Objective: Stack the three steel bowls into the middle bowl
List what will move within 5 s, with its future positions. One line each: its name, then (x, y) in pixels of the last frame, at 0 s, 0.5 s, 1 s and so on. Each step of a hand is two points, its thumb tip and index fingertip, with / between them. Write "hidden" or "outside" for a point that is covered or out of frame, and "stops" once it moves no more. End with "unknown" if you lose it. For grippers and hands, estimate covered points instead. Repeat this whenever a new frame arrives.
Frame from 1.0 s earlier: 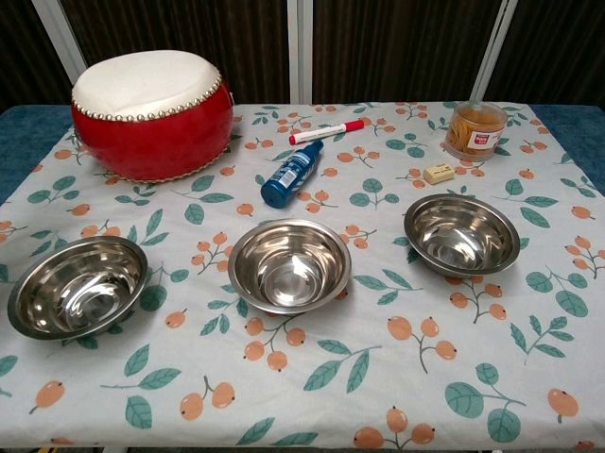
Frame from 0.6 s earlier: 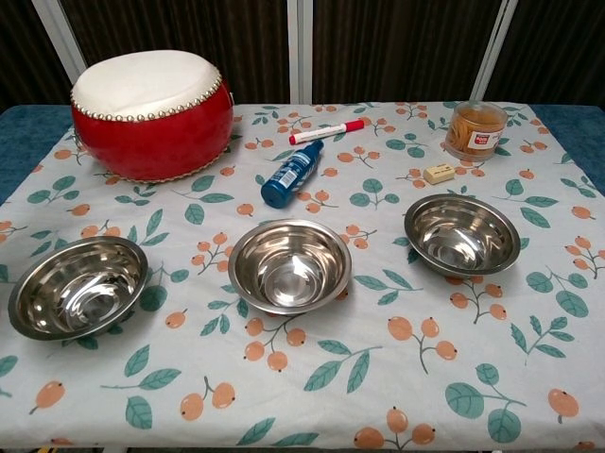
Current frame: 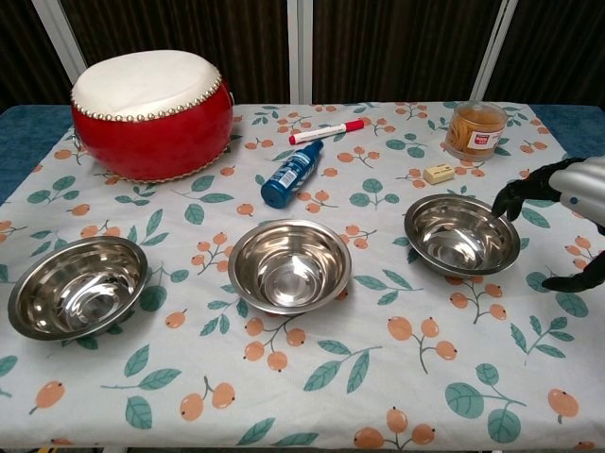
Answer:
steel bowl: (461, 235) (461, 235) (461, 232) (463, 221) (422, 195) (325, 208) (264, 264) (281, 260) stops
steel bowl: (289, 266) (289, 266) (289, 266) (289, 266) (289, 266) (284, 268) (272, 271) (283, 262) stops
right robot hand: (544, 283)/(495, 214) (498, 284)/(459, 235) (470, 275)/(449, 251) (466, 261)/(460, 247) (427, 238)/(420, 221) (350, 244)/(326, 219) (322, 270)/(265, 224) (402, 225)/(320, 131) (483, 135)/(430, 24) (517, 116)/(474, 3) (523, 121)/(483, 5)
left robot hand: outside outside outside outside outside outside outside outside outside (9, 355)/(71, 275) (29, 365)/(83, 298)

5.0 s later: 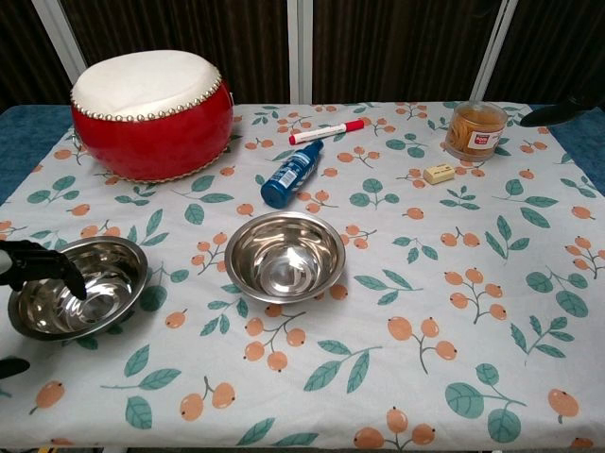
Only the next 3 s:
steel bowl: (78, 288) (75, 288) (97, 293) (113, 259) (229, 217) (284, 251) (284, 255)
right robot hand: (522, 122)/(482, 5) (536, 117)/(494, 13) (549, 112)/(509, 9) (561, 96)/(526, 0) outside outside outside
left robot hand: (27, 365)/(82, 296) (59, 359)/(90, 318) (84, 348)/(78, 336) (92, 318)/(82, 304) (205, 280)/(199, 267) (246, 286)/(297, 233) (87, 201)/(131, 111)

